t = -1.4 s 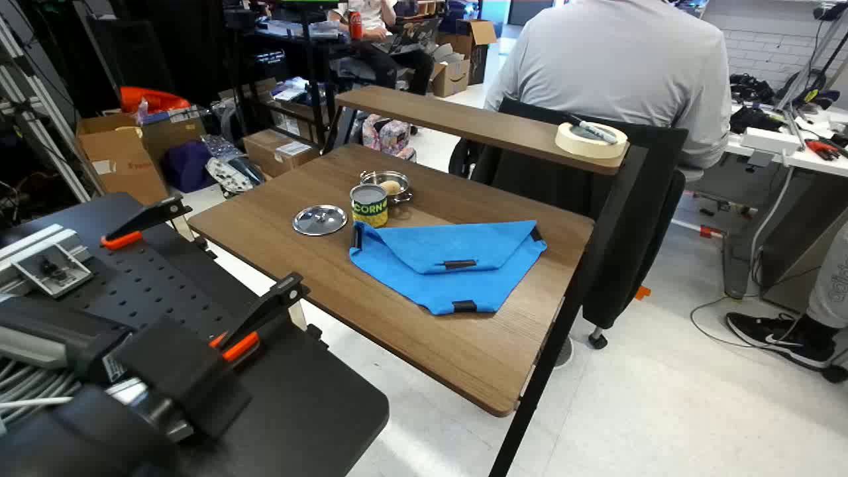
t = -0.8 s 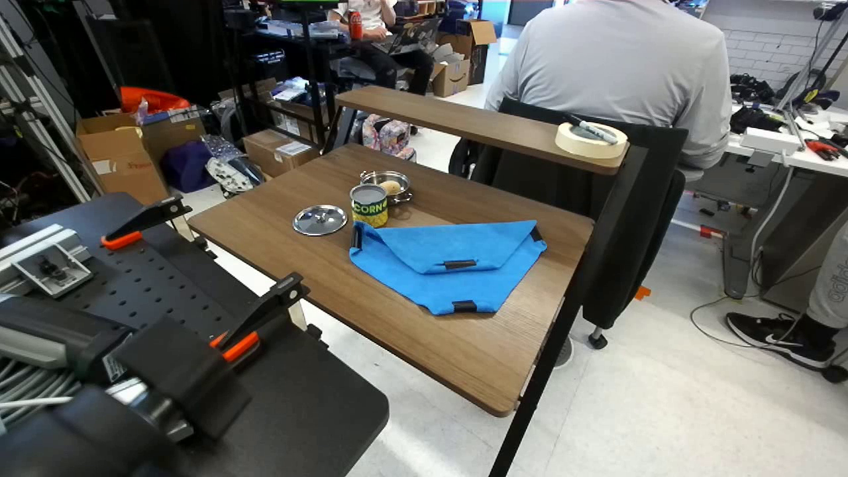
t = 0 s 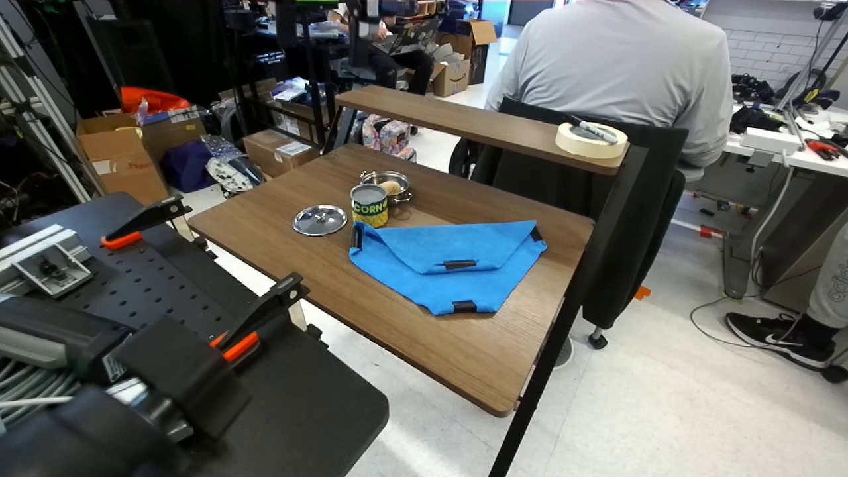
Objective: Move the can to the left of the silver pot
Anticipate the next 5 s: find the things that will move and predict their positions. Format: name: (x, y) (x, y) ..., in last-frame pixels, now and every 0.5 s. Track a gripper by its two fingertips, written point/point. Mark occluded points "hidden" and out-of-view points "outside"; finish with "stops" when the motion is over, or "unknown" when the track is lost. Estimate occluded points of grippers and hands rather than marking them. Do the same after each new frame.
gripper: (357, 64)/(291, 47) (392, 144)/(340, 129) (389, 186)/(344, 171) (385, 197)/(342, 184) (386, 198)/(344, 187) (389, 201)/(348, 190) (390, 201)/(349, 191) (389, 202)/(349, 191) (388, 200)/(347, 190) (390, 204)/(351, 195) (386, 207)/(356, 200)

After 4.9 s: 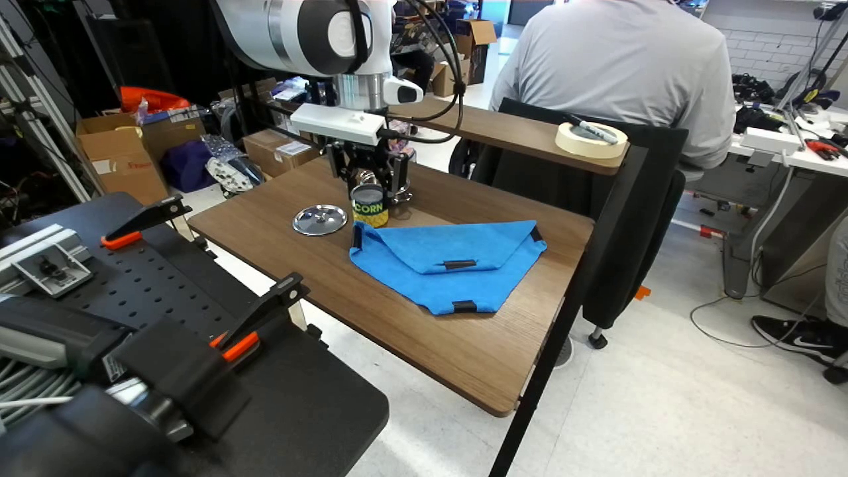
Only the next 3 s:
yellow and green corn can: (370, 205) (346, 186) (319, 156) (306, 127) (319, 136) (331, 149) (339, 158)
gripper: (386, 207)/(356, 200) (376, 202)/(344, 197) (336, 150)/(303, 150) (319, 118)/(288, 119) (333, 131)/(305, 132) (351, 153)/(324, 154) (358, 159)/(322, 160)

